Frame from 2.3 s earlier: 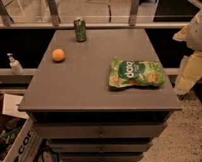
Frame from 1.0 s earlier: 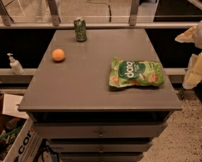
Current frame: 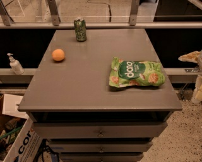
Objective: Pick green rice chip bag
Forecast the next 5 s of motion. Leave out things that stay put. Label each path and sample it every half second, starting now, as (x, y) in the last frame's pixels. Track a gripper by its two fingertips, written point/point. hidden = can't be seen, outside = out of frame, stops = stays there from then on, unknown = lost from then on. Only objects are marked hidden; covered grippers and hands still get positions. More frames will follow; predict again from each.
robot gripper: (179, 59)/(195, 101) (179, 58)/(195, 101) (176, 60)/(192, 103) (164, 65)/(182, 106) (160, 67)/(179, 107) (158, 66)/(177, 106) (156, 65)/(176, 106) stops

